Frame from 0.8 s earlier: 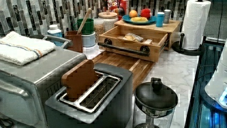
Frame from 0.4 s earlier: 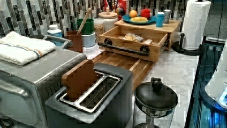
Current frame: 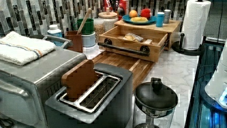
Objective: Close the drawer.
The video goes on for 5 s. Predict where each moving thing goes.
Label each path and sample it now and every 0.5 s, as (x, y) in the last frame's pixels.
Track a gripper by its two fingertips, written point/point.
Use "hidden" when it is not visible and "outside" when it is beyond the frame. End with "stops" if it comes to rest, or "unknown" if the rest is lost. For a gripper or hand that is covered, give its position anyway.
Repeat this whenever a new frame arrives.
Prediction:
wooden drawer with black handle: (133, 42) (133, 42) (133, 42) (133, 42) (133, 42) (133, 42) (134, 41) (136, 40) (139, 37) (143, 34) (146, 31)
black robot gripper: (114, 10)/(117, 10) (107, 16)/(116, 14) (103, 24)/(111, 21) (103, 38)/(105, 37) (106, 54)/(108, 53) (119, 64)/(120, 63) (124, 62)/(126, 60) (125, 58)/(127, 57) (127, 52)/(129, 51) (132, 46)/(134, 45) (135, 42)/(137, 41)

